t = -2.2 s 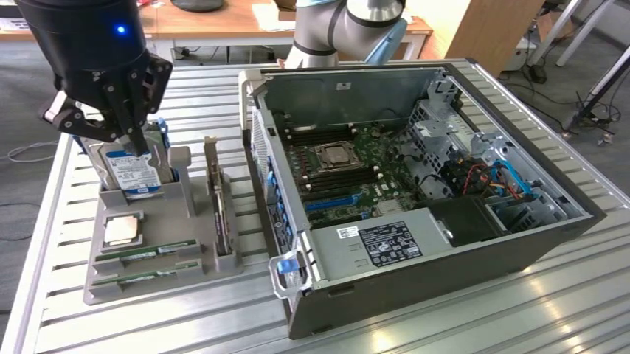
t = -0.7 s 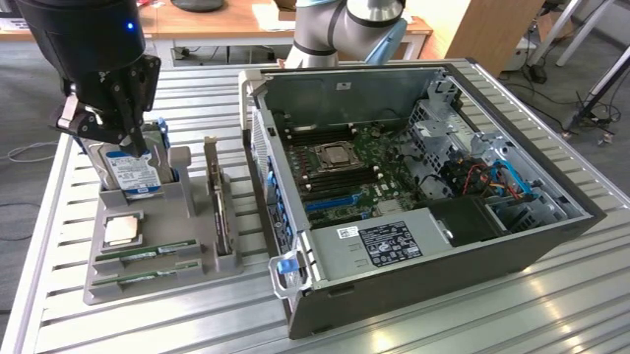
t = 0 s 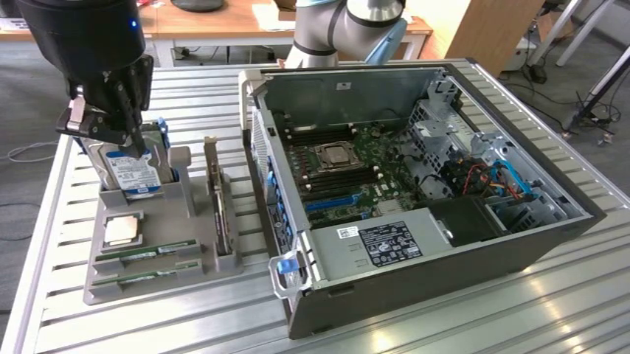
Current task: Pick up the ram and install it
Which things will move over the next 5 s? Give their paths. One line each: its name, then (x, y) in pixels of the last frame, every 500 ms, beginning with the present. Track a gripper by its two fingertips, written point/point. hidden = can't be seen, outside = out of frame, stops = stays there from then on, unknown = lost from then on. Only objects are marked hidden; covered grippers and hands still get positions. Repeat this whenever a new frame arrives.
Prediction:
black two-finger gripper: (136, 157)/(139, 153) (135, 157)/(138, 153) (134, 158)/(136, 154) (133, 158)/(136, 154) (133, 158)/(135, 155) (132, 159)/(134, 155) (132, 160)/(133, 156) (131, 162)/(132, 158) (131, 165)/(132, 161) stops

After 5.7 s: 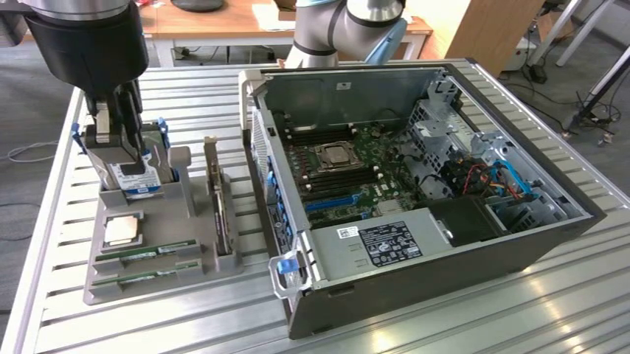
black two-finger gripper: (133, 173)/(134, 169) (133, 175)/(134, 171) (133, 177)/(134, 173) (134, 179)/(135, 175) (133, 182)/(134, 179) (133, 186)/(134, 182) (134, 187)/(135, 183) (134, 190)/(135, 186) (135, 192)/(136, 189) (137, 196)/(138, 192) (137, 198)/(138, 194)

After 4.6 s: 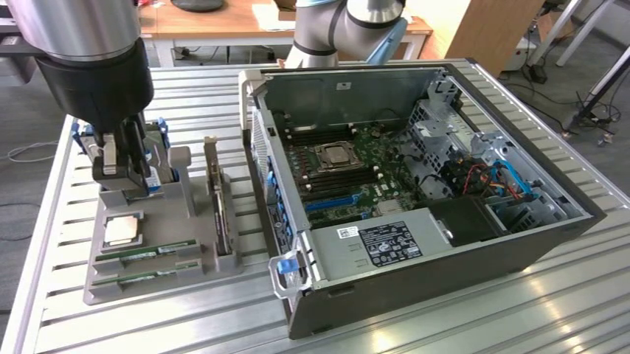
black two-finger gripper: (137, 197)/(138, 193) (137, 199)/(138, 195) (138, 200)/(139, 196) (138, 200)/(139, 196) (138, 202)/(139, 198) (139, 206)/(139, 202) (139, 206)/(139, 202) (139, 208)/(139, 204) (140, 209)/(140, 206) stops

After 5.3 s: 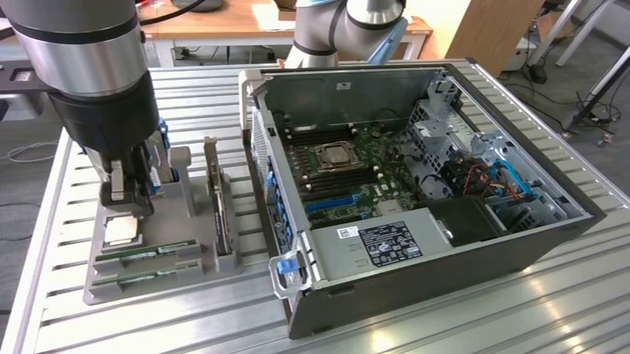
black two-finger gripper: (142, 214)/(142, 210) (142, 217)/(142, 213) (143, 219)/(143, 215) (143, 221)/(143, 217) (144, 224)/(144, 220) (144, 226)/(144, 222) (145, 228)/(145, 224) (146, 230)/(146, 226) (147, 232)/(147, 228) stops

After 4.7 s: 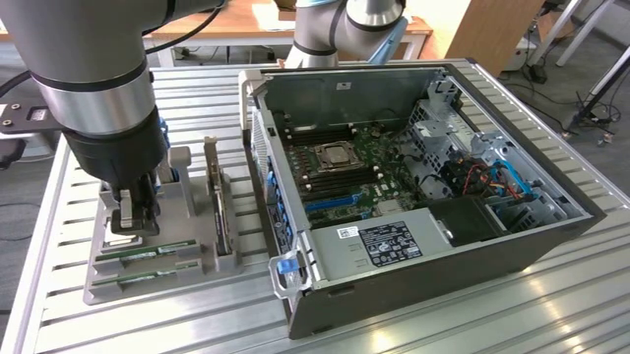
black two-finger gripper: (148, 234)/(148, 230) (148, 236)/(148, 232) (149, 238)/(149, 234) (150, 240)/(150, 236) (152, 243)/(152, 239) (153, 245)/(153, 241) (153, 246)/(153, 242) (153, 249)/(153, 245) (153, 253)/(153, 249) (153, 257)/(153, 253) (153, 259)/(153, 255)

